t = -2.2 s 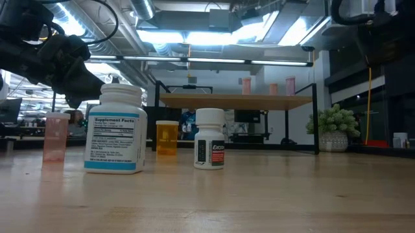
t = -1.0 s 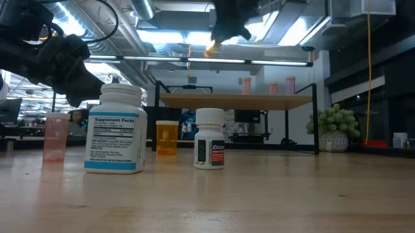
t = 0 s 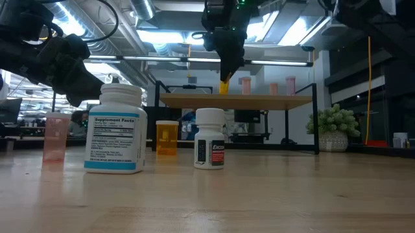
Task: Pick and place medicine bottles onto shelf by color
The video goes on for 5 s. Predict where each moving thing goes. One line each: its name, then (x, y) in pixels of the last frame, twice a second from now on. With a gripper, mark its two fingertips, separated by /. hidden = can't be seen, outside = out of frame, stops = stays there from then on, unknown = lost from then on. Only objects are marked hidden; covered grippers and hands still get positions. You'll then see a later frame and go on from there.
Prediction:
robot's left gripper: (112, 95)/(111, 92) (112, 95)/(111, 92) (112, 95)/(111, 92) (112, 96)/(111, 92) (112, 96)/(111, 92) (112, 96)/(111, 92) (113, 78)/(111, 72) (91, 53)/(87, 47) (71, 78)/(61, 73) (68, 104)/(45, 97) (70, 126)/(48, 127)
robot's right gripper: (222, 80)/(223, 83) (223, 81)/(224, 83) (222, 80)/(224, 83) (219, 79)/(223, 83) (208, 71)/(213, 75) (246, 13)/(250, 26) outside/(319, 11) (316, 59)/(315, 76) (318, 91)/(322, 108) (314, 85)/(318, 103) (314, 85)/(318, 103)

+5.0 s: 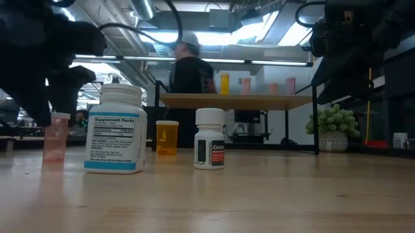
tall pink pill bottle: (56, 137) (60, 133) (65, 129) (69, 124) (125, 84) (182, 44) (185, 82) (182, 83) stops
robot's left gripper: (70, 126)/(48, 127) (74, 136)/(53, 139) (74, 136)/(58, 138) (78, 124)/(70, 124) (133, 54)/(131, 52) (185, 41)/(187, 38) (184, 81)/(187, 80) (181, 83)/(185, 81) (181, 79)/(186, 78) (178, 44)/(184, 39) (103, 21)/(98, 9)

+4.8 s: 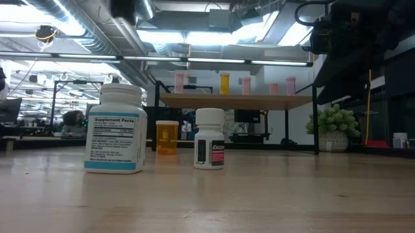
robot's left gripper: (135, 24)/(135, 13) (86, 35)/(77, 26) (112, 100)/(106, 98) (123, 108)/(118, 108) (128, 125)/(125, 128) (127, 134)/(124, 137) (131, 119)/(131, 119) (175, 34)/(176, 31) (193, 34)/(196, 32) (203, 80)/(205, 79) (196, 88)/(198, 87)
robot's right gripper: (316, 86)/(317, 103) (314, 84)/(317, 102) (309, 79)/(312, 98) (305, 84)/(309, 101) stops

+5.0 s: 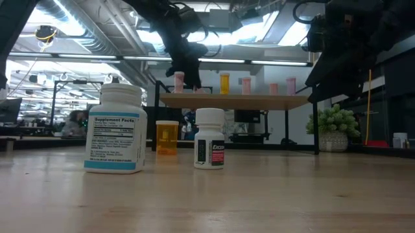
white Excedrin bottle: (209, 139) (209, 139) (209, 139) (209, 139) (209, 139) (209, 139) (209, 139) (209, 138) (205, 124) (223, 30) (255, 6)
robot's left gripper: (196, 88)/(198, 87) (196, 88)/(200, 87) (198, 84)/(203, 83) (199, 50)/(204, 46) (152, 35)/(151, 28) (81, 54)/(73, 47) (69, 89)/(58, 82) (77, 93)/(66, 87) (81, 92)/(72, 86) (84, 92)/(75, 87) (86, 92)/(77, 87)
robot's right gripper: (308, 86)/(310, 102) (308, 86)/(310, 102) (309, 86)/(310, 102) (309, 86)/(310, 102) (290, 72)/(294, 89) (238, 51)/(238, 71) (196, 106)/(199, 111) (209, 127)/(212, 131) (200, 115)/(205, 122) (218, 15)/(222, 18) (249, 3)/(254, 3)

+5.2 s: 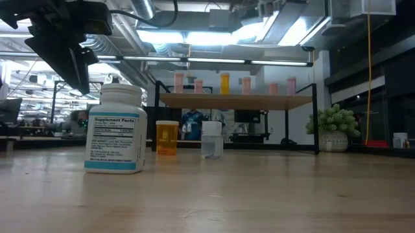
white Excedrin bottle: (268, 4) (288, 32) (272, 69) (269, 83) stops
robot's left gripper: (86, 92)/(78, 88) (87, 92)/(79, 88) (87, 92)/(79, 87) (87, 92)/(79, 87) (87, 92)/(79, 87) (87, 92)/(79, 87) (113, 82)/(107, 76) (135, 94)/(131, 90) (116, 102)/(110, 100) stops
robot's right gripper: outside (283, 24)/(288, 26) (266, 63)/(271, 65) (264, 79)/(269, 81) (260, 76)/(269, 79) (251, 25)/(259, 36) outside/(266, 10) outside/(270, 5) (216, 93)/(225, 102) (189, 101)/(202, 101) (197, 136)/(209, 133)

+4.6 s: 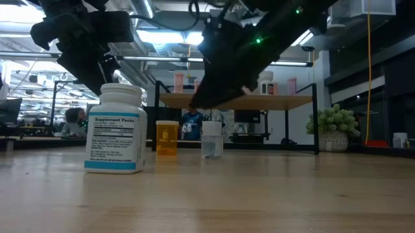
clear bottle with white cap: (212, 140) (212, 140) (215, 121) (226, 102) (240, 84) (253, 65) (251, 76) (247, 85) (245, 87) stops
robot's right gripper: (191, 107)/(203, 107) (197, 135)/(209, 133) (203, 130)/(210, 129) (231, 24)/(234, 29) (246, 9)/(250, 10) (259, 46)/(264, 46) (243, 71)/(247, 73) (242, 87)/(246, 88) (240, 90)/(245, 92) (234, 77)/(241, 80) (239, 26)/(246, 35)

